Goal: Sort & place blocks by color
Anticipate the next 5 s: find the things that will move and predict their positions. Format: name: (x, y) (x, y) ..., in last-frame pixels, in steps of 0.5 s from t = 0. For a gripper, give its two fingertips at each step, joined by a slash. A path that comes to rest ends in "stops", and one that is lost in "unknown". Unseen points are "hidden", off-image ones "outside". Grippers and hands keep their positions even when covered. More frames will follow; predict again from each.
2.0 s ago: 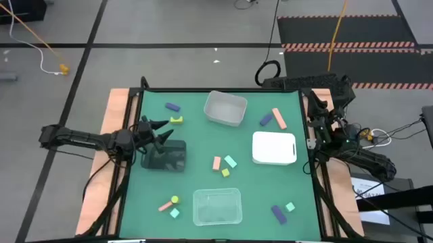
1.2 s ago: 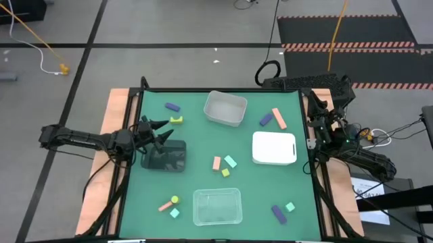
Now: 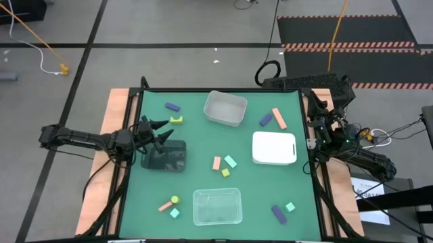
robot's left gripper: (170, 122)/(174, 130) (170, 122)/(174, 130) (170, 122)/(174, 130) (170, 122)/(174, 130) (169, 122)/(174, 130) (168, 118)/(172, 126) (158, 108)/(160, 115) (149, 94)/(151, 101) (171, 77)/(181, 83) (183, 102)/(189, 109) (176, 113)/(180, 121)

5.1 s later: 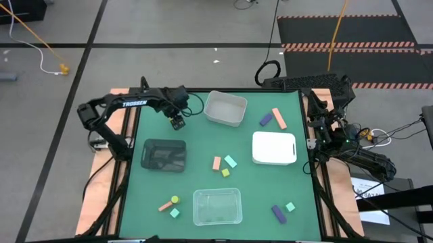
yellow arch block: hidden hidden (178, 120) (182, 112) (188, 102) (194, 92) (205, 90) (209, 91) (208, 90) hidden hidden
robot's left gripper: (174, 112)/(178, 120) (175, 114)/(178, 122) (175, 117)/(179, 126) (178, 118)/(181, 124) (182, 114)/(185, 118) (195, 93)/(198, 96) (208, 91)/(210, 94) (212, 92)/(213, 97) (212, 93)/(213, 98) (215, 120)/(214, 122) (177, 161)/(180, 164)
robot's right gripper: (306, 96)/(308, 93) (306, 96)/(308, 93) (306, 96)/(308, 93) (306, 96)/(308, 93) (306, 96)/(308, 93) (308, 96)/(308, 93) (307, 96)/(308, 93) (314, 95)/(313, 92) (301, 89)/(302, 85) (275, 89)/(276, 84) (260, 102)/(260, 96)

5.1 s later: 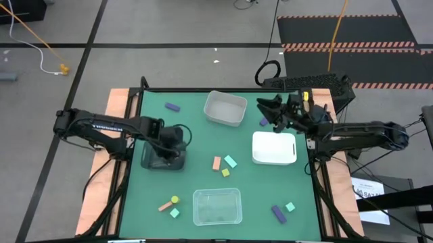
purple block: (173, 107) (173, 107) (173, 107) hidden hidden hidden hidden hidden hidden hidden (216, 89)
robot's left gripper: (170, 158)/(174, 162) (167, 146)/(172, 151) (175, 138)/(182, 142) (175, 101)/(182, 103) (172, 105)/(175, 110) (172, 104)/(172, 111) (172, 107)/(172, 111) (186, 92)/(188, 94) (201, 66)/(203, 70) (207, 74)/(208, 78) (219, 89)/(220, 92)
robot's right gripper: (258, 104)/(257, 99) (251, 107)/(252, 102) (262, 95)/(264, 88) (269, 78)/(273, 74) (273, 74)/(277, 70) (272, 74)/(277, 70) (271, 75)/(276, 72) stops

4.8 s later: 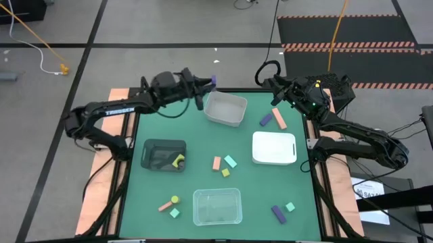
purple block: (213, 82) (221, 98) (223, 106) (230, 107) stops
robot's left gripper: (214, 81)/(215, 85) (221, 97)/(223, 100) (220, 99)/(224, 103) (232, 106)/(234, 110) (240, 115)/(241, 122) (209, 150)/(212, 157) (180, 181)/(185, 187) (171, 186)/(181, 192) (171, 192)/(180, 198) (172, 196)/(180, 201) (176, 197)/(180, 199)

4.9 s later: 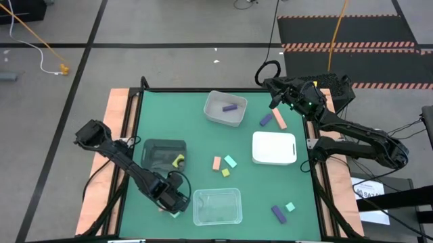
yellow cylinder block: hidden hidden (207, 142) (212, 136) (213, 133) (193, 139) (175, 144) hidden hidden (161, 163) (157, 163)
robot's left gripper: (176, 197)/(180, 200) (182, 176)/(187, 178) (209, 138)/(213, 143) (217, 130)/(219, 137) (217, 128)/(220, 135) (192, 137)/(197, 141) (167, 149)/(173, 152) (170, 156)/(176, 158) (171, 148)/(183, 150) (178, 172)/(185, 180) (163, 203)/(170, 210)

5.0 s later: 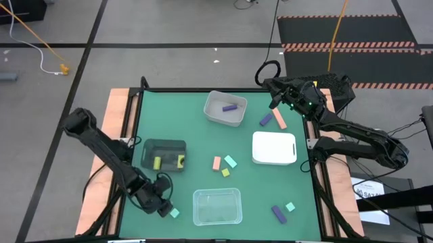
pink rectangular block: hidden hidden (168, 206) (179, 192) (204, 156) (211, 131) (222, 121) (236, 114) (238, 119) stops
robot's left gripper: (163, 203)/(170, 210) (165, 203)/(171, 208) (171, 205)/(172, 207) (181, 190)/(183, 192) (208, 153)/(209, 154) (212, 126)/(213, 128) (218, 115)/(219, 116) (237, 111)/(238, 113) (239, 116)/(239, 118) stops
robot's right gripper: (267, 82)/(272, 79) (267, 82)/(272, 79) (267, 82)/(272, 79) (267, 82)/(272, 79) (267, 82)/(272, 79) (268, 79)/(272, 77) (255, 107)/(254, 104) (248, 119)/(246, 115) (243, 125)/(241, 120) (232, 125)/(231, 121) (231, 124)/(230, 123)

